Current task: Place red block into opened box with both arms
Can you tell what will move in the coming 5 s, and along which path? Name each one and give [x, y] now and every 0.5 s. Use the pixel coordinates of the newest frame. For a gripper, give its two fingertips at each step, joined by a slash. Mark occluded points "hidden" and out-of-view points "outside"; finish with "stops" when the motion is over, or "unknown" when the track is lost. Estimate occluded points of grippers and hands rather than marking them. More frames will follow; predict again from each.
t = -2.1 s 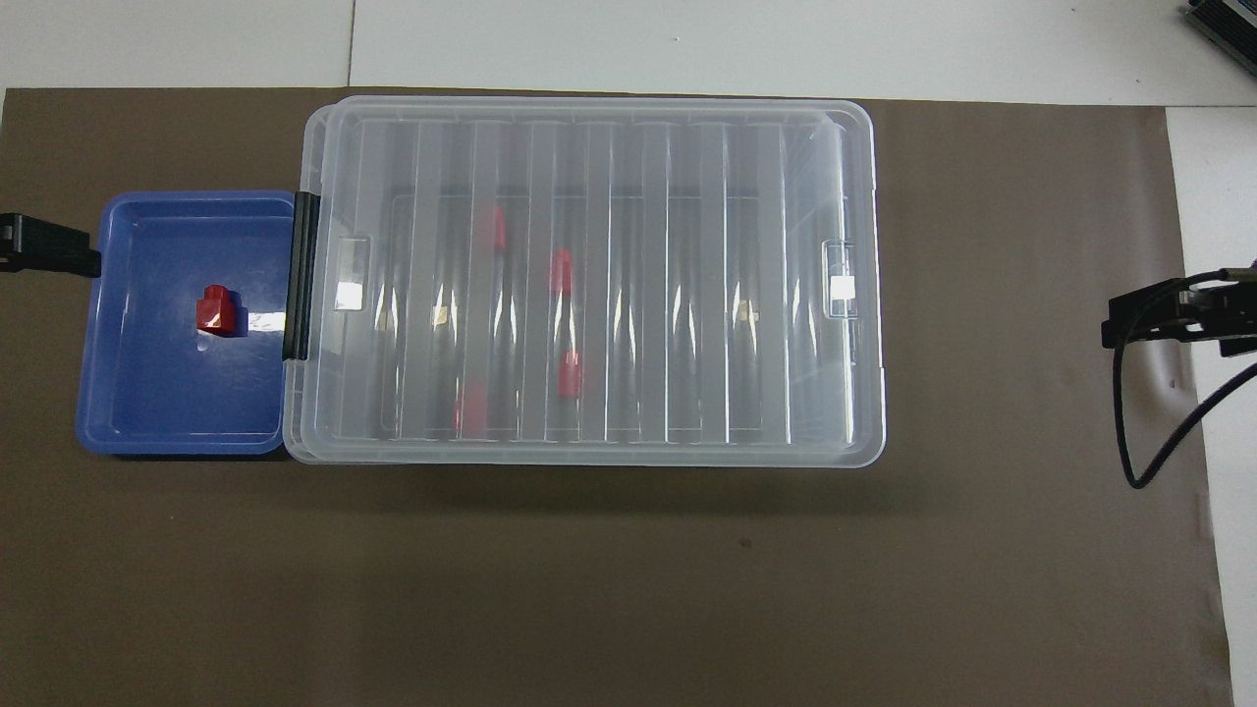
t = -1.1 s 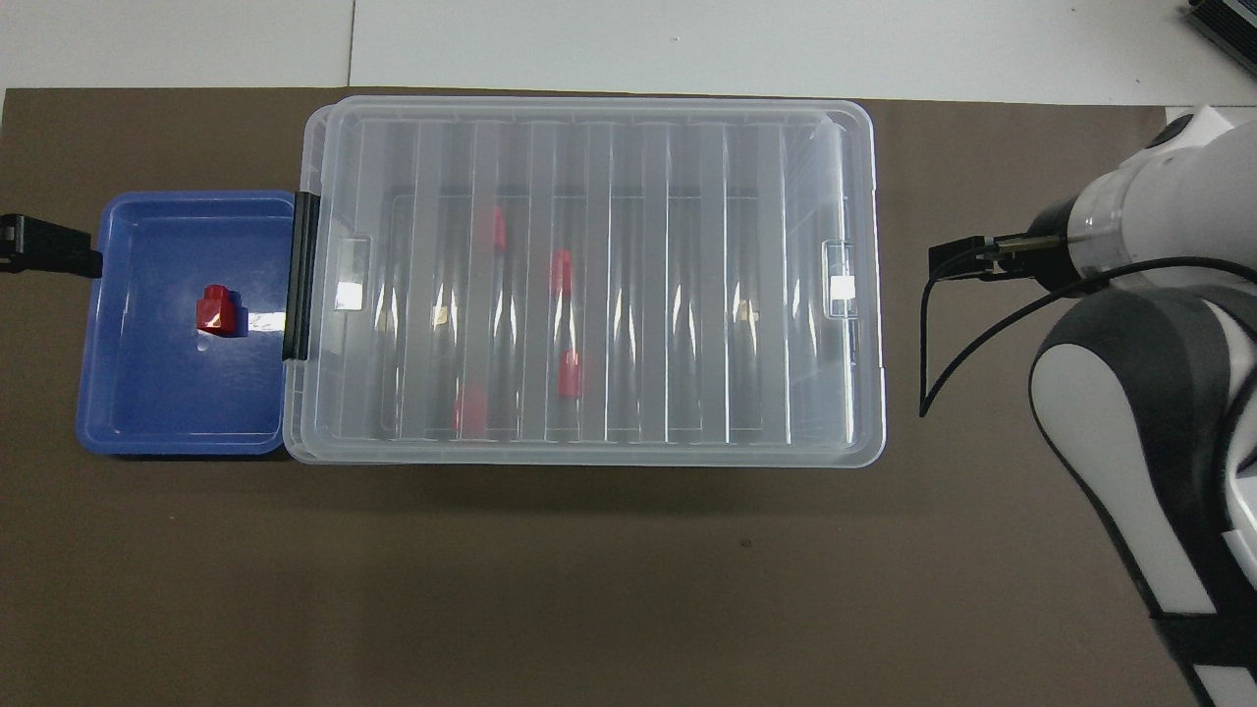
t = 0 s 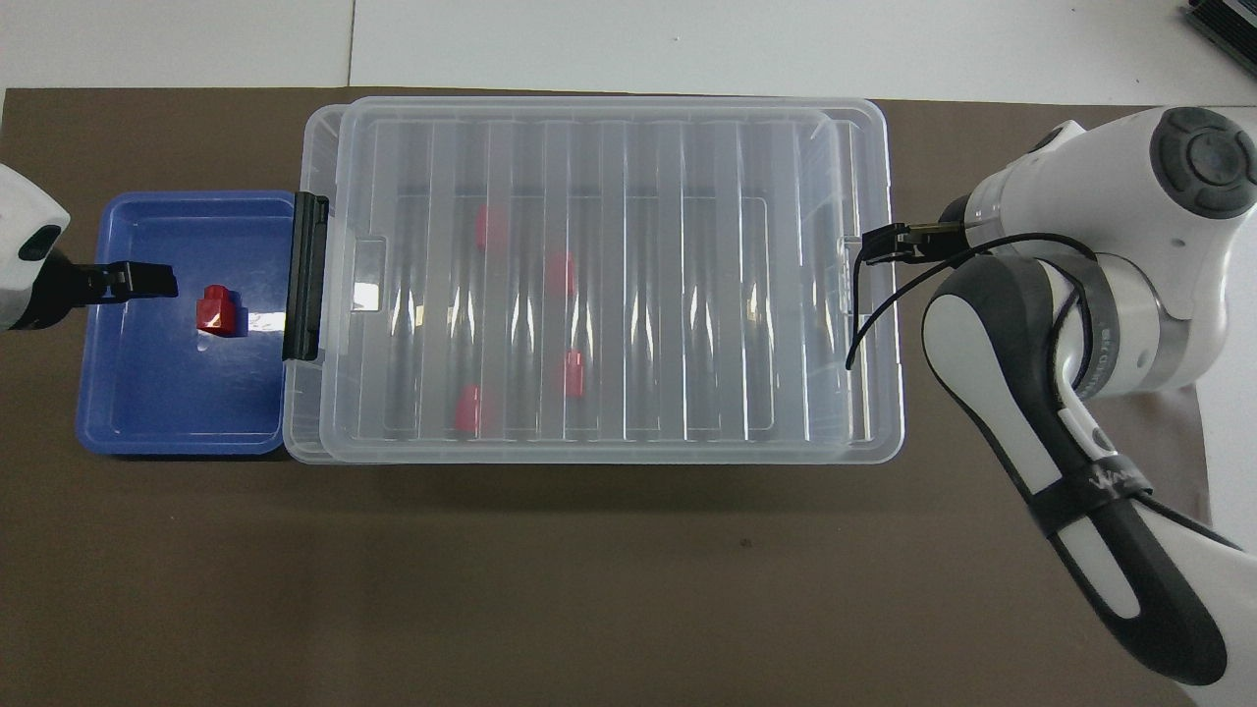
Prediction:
red block: [216, 310] [216, 310] [216, 310] [218, 310] [213, 302] [193, 268] [240, 219] [350, 212] [417, 238] [434, 268] [440, 291]
clear ribbed box lid: [613, 279] [653, 279] [684, 280] [715, 281] [738, 281] [753, 282] stops
robot's left gripper: [163, 282]/[75, 293] [204, 276]/[126, 286] [251, 297]/[182, 306] [252, 302]/[188, 311] [236, 303]/[211, 306] [204, 255]/[177, 261] [250, 197]/[225, 214] [373, 176]/[350, 195] [425, 224]/[399, 234] [449, 264]/[425, 271] [448, 277]/[424, 283]
robot's right gripper: [949, 254]/[873, 253] [988, 252]/[911, 247] [1029, 259]/[951, 253] [1061, 266]/[979, 262] [1076, 272]/[993, 265] [1107, 278]/[1022, 270] [1127, 281]/[1040, 272] [1135, 281]/[1047, 272] [1195, 284]/[1097, 271] [1253, 331]/[1146, 314] [1251, 339]/[1144, 321]

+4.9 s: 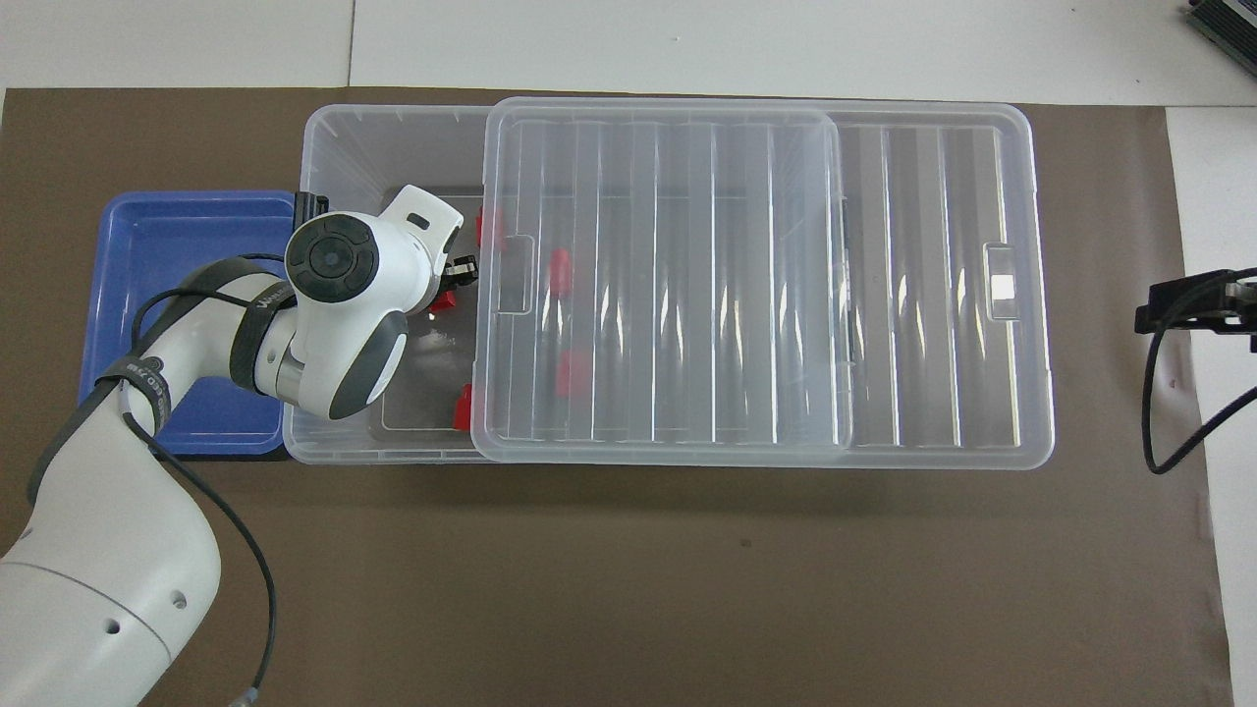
clear ribbed box lid: [760, 283] [760, 283] [760, 283] [760, 283] [760, 283] [760, 283] [760, 283] [759, 283] [742, 281] [693, 281] [646, 281]
robot's left gripper: [448, 277]/[424, 283] [462, 271]/[405, 288] [455, 257]/[391, 283] [428, 266]/[357, 298] [375, 257]/[294, 293] [199, 263]/[89, 288] [130, 279]/[14, 297] [135, 278]/[21, 297] [142, 280]/[30, 295] [144, 280]/[35, 296] [117, 281]/[7, 299]
robot's right gripper: [1252, 339]/[1145, 321] [1250, 339]/[1143, 322] [1250, 340]/[1143, 322] [1249, 340]/[1142, 322] [1243, 341]/[1141, 324] [1156, 309]/[1141, 308] [1098, 264]/[1097, 264] [1050, 249]/[1049, 249] [993, 244]/[992, 244] [959, 246]/[959, 246] [925, 250]/[924, 250]

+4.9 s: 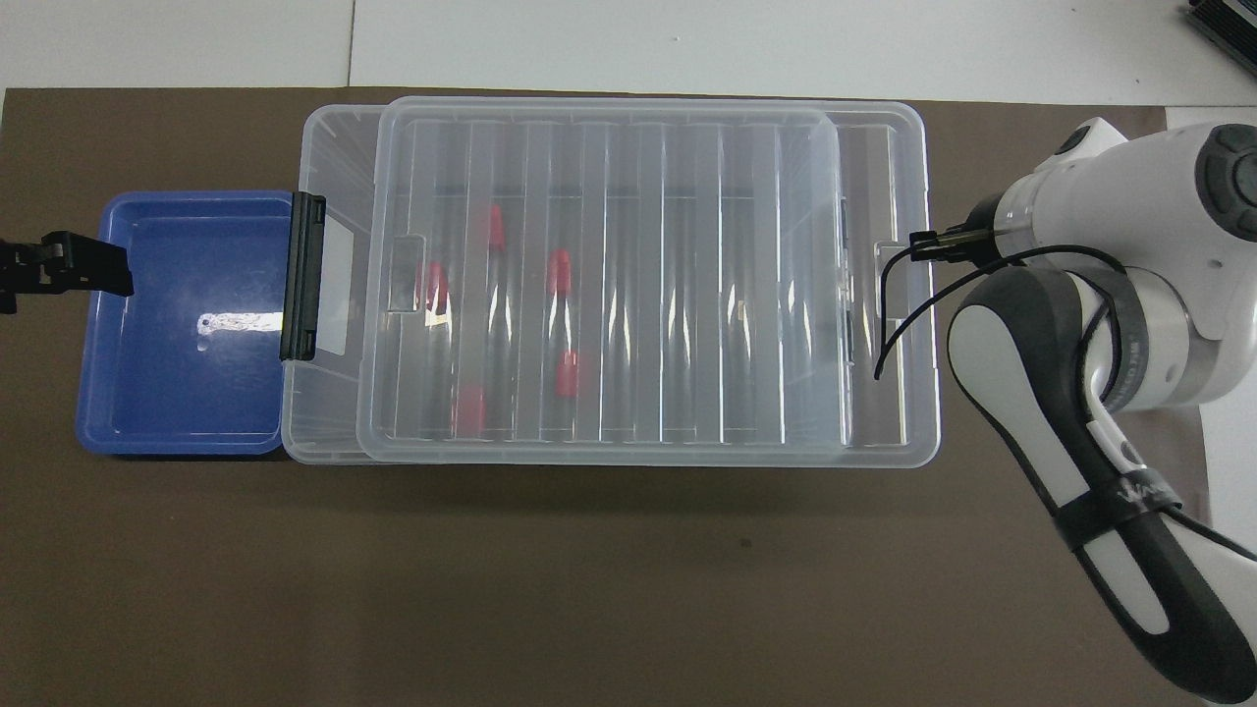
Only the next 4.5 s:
clear ribbed box lid: [650, 281] [616, 281] [602, 281] [588, 281] stops
robot's left gripper: [117, 281]/[7, 299] [117, 282]/[7, 297] [129, 285]/[22, 300] [143, 288]/[39, 305] stops
robot's right gripper: [928, 249]/[928, 249] [896, 254]/[896, 254] [881, 256]/[880, 256] [865, 260]/[865, 260] [867, 265]/[866, 265] [1022, 270]/[956, 274] [1171, 314]/[1066, 308] [1191, 326]/[1084, 317] [1179, 329]/[1073, 320] [1177, 331]/[1072, 323]

